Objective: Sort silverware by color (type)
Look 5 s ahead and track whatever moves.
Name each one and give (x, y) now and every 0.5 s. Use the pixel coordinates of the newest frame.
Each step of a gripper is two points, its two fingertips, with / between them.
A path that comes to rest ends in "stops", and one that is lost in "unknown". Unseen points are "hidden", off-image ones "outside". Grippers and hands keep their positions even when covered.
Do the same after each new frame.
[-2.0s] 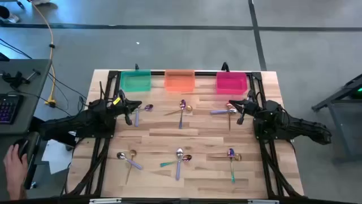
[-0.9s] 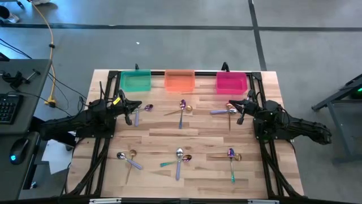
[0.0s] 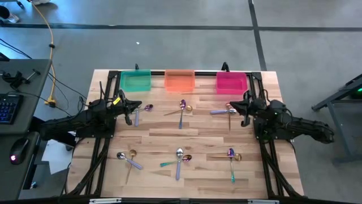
silver spoon with lavender handle: (225, 112) (225, 112) (225, 112) (225, 112) (225, 112) (226, 113) (226, 114) (226, 113) (224, 109) (224, 90) (228, 81)
robot's right gripper: (229, 103)/(229, 103) (222, 108)/(222, 108) (219, 110)/(221, 107) (222, 111)/(223, 107) (222, 110)/(223, 107) (228, 113)/(229, 109) (228, 115)/(228, 112) (228, 114)/(228, 114) (226, 112)/(226, 112) (227, 91)/(227, 91) (234, 84)/(234, 84)

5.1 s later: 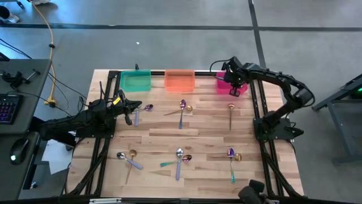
robot's left gripper: (142, 102)/(142, 102) (142, 102)/(142, 102) (141, 101)/(142, 101) (141, 101)/(141, 101) (148, 113)/(148, 113) (155, 123)/(155, 123) (151, 141)/(151, 142) (144, 153)/(142, 158) (142, 151)/(142, 156) (163, 150)/(162, 155) (176, 154)/(176, 159)
robot's right gripper: (234, 84)/(234, 84) (234, 84)/(234, 82) (217, 83)/(217, 82) (209, 93)/(209, 93) (205, 99)/(205, 99) (204, 104)/(204, 104) (204, 104)/(204, 104) (204, 104)/(204, 104) (204, 105)/(204, 105) (203, 106)/(203, 106) (203, 108)/(203, 108)

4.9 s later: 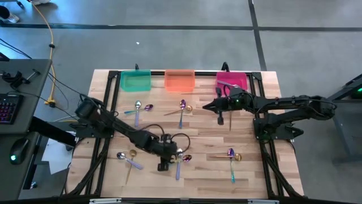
iridescent spoon with teal handle: (177, 161) (177, 161) (177, 161) (177, 162) (168, 148) (155, 116) (137, 74) (135, 77) (135, 81) (139, 84) (139, 84)
silver spoon with lavender handle: (179, 163) (179, 163) (179, 163) (179, 163) (169, 159) (164, 158) stops
robot's left gripper: (174, 153)/(174, 159) (176, 155)/(176, 161) (177, 157)/(177, 162) (174, 158)/(174, 159) (164, 152)/(164, 152) (156, 108)/(156, 108) (139, 75)/(139, 75) (135, 77)/(135, 77) (134, 81)/(135, 82) (137, 75)/(138, 77) (158, 87)/(158, 87)

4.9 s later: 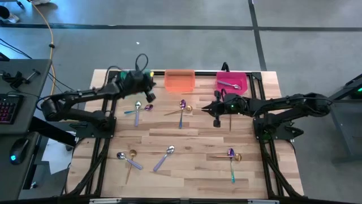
gold spoon: (180, 111) (180, 111) (180, 111) (180, 111) (179, 111) (177, 103) (179, 80) (180, 79) (180, 82) stops
robot's left gripper: (156, 84)/(156, 84) (163, 106)/(163, 106) (172, 111)/(173, 115) (176, 108)/(177, 113) (175, 113)/(175, 113) (173, 105)/(173, 105) (178, 77)/(178, 77) (178, 80)/(178, 80) (177, 79)/(178, 80) (173, 81)/(173, 82) (170, 95)/(170, 95)
robot's right gripper: (202, 110)/(202, 109) (193, 111)/(193, 106) (195, 102)/(195, 102) (196, 96)/(196, 96) (195, 96)/(196, 96) (195, 96)/(196, 95) (195, 95)/(195, 95) (195, 95)/(195, 95) (195, 95)/(195, 95) (197, 95)/(197, 94) (198, 93)/(198, 93)

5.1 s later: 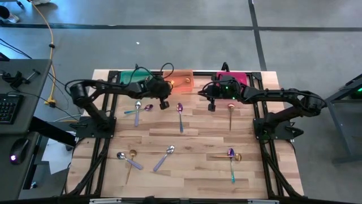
iridescent spoon with blue handle: (140, 109) (140, 109) (140, 109) (140, 109) (140, 109) (140, 109) (140, 109) (140, 109) (140, 107) (137, 80) (137, 76)
robot's left gripper: (170, 93)/(170, 93) (170, 88)/(170, 88) (170, 94)/(170, 94) (158, 108)/(158, 108) (148, 105)/(148, 105) (147, 102)/(147, 102) (140, 108)/(142, 111) (142, 108)/(143, 111) (142, 107)/(142, 107) (138, 81)/(138, 81) (138, 77)/(138, 77)
robot's right gripper: (198, 94)/(198, 93) (198, 94)/(198, 93) (197, 97)/(197, 96) (200, 104)/(200, 103) (197, 96)/(197, 95) (202, 80)/(202, 79) (205, 74)/(205, 73) (203, 79)/(203, 79) stops

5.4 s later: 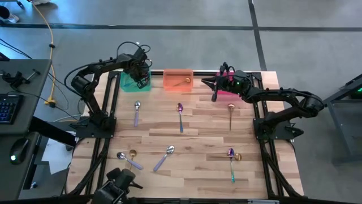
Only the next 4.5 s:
robot's left gripper: (139, 79)/(139, 79) (141, 76)/(142, 77) (148, 71)/(148, 71) (166, 83)/(166, 83) (171, 103)/(171, 103) (167, 125)/(167, 126) (145, 141)/(144, 145) (138, 153)/(135, 159) (139, 163)/(136, 168) (137, 163)/(136, 165)
robot's right gripper: (201, 80)/(202, 80) (202, 82)/(202, 82) (202, 85)/(202, 84) (198, 93)/(198, 93) (192, 104)/(192, 104) (189, 109)/(189, 108) stops

